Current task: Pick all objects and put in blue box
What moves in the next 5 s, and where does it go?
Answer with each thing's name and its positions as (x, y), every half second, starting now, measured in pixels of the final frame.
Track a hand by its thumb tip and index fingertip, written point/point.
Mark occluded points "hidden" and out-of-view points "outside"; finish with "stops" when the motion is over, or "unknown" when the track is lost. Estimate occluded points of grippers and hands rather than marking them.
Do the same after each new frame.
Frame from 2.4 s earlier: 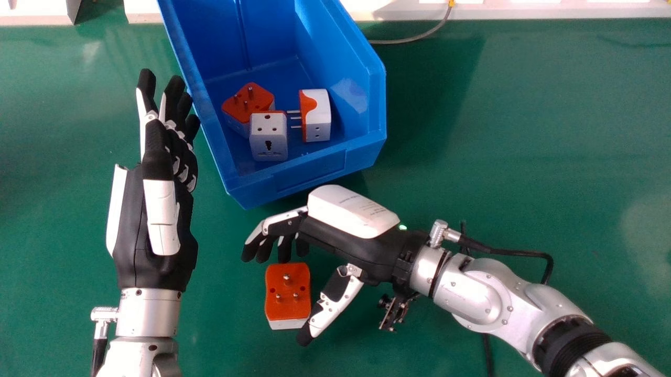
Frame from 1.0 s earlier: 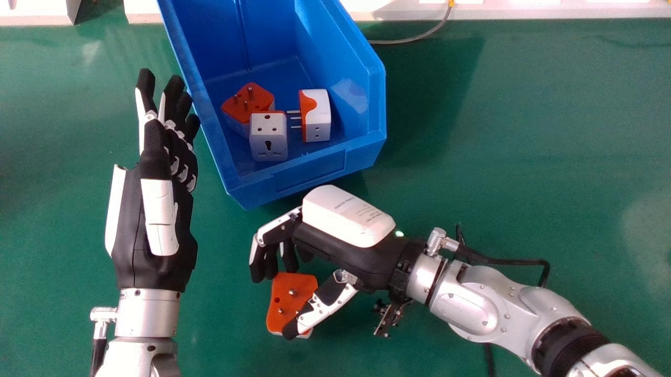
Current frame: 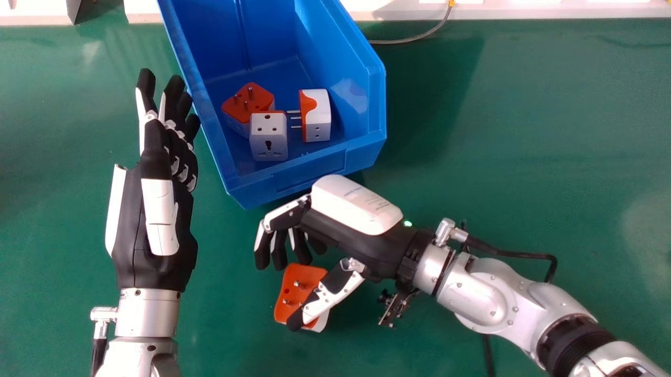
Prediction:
white and orange plug adapter: (302, 297) (310, 272) (312, 237) (327, 239) (344, 250) (362, 262) (372, 265) stops
left robot hand: (154, 125)/(147, 72) (154, 125)/(147, 72) (153, 124)/(146, 72) (154, 124)/(147, 73) (155, 126)/(148, 74) (156, 127)/(149, 75) (155, 127)/(148, 75) (155, 127)/(149, 75) (157, 130)/(150, 79) (158, 134)/(151, 83) (159, 139)/(151, 88)
right robot hand: (292, 325)/(261, 266) (298, 296)/(268, 237) (300, 262)/(269, 200) (290, 214)/(261, 152) (277, 164)/(251, 102) (264, 114)/(240, 52) (269, 97)/(246, 33) (274, 109)/(250, 48) (291, 132)/(253, 51) (309, 156)/(257, 49) (342, 204)/(285, 87)

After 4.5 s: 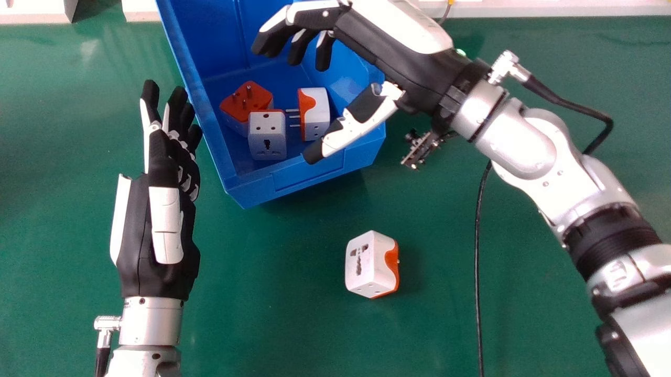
left robot hand: (158, 134)/(151, 83) (159, 139)/(151, 88) (158, 137)/(150, 84) (155, 134)/(148, 82) (154, 133)/(148, 81) (154, 133)/(148, 80) (153, 131)/(147, 79) (150, 128)/(144, 76) stops
right robot hand: (309, 156)/(257, 49) (342, 204)/(285, 87) (365, 247)/(313, 126) (374, 271)/(322, 148) (375, 283)/(320, 156) (374, 299)/(316, 170) (372, 317)/(312, 191) (372, 329)/(315, 209) (370, 333)/(311, 215) (372, 338)/(312, 223) (381, 334)/(322, 222)

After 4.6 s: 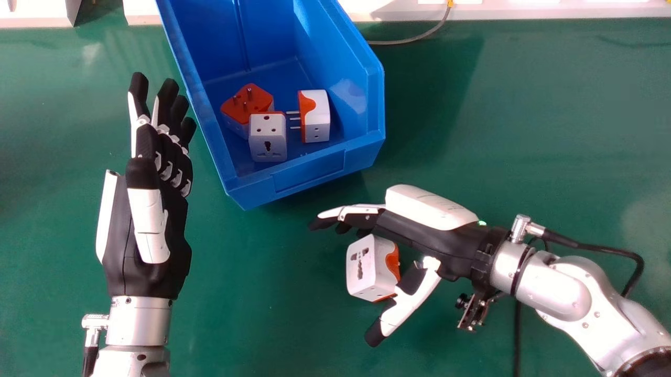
white and orange plug adapter: (373, 268) (373, 268) (373, 268) (373, 268) (373, 268) (374, 269) (374, 272) (376, 270) (372, 235) (364, 183) (356, 130)
right robot hand: (372, 339)/(312, 225) (383, 332)/(324, 221) (394, 325)/(335, 218) (389, 323)/(332, 215) (378, 320)/(324, 209) (374, 310)/(333, 227) (373, 309)/(339, 243) (373, 307)/(341, 242) (370, 273)/(337, 207) (363, 221)/(328, 151) (356, 169)/(319, 95)

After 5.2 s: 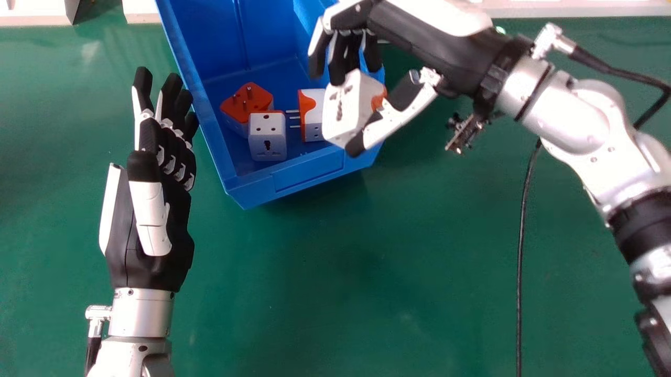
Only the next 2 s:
white and orange plug adapter: (353, 109) (331, 78) (308, 47) (295, 70) (292, 81)
right robot hand: (353, 149)/(316, 73) (324, 114)/(295, 40) (296, 79)/(274, 6) (281, 104)/(259, 37) (281, 112)/(255, 43)

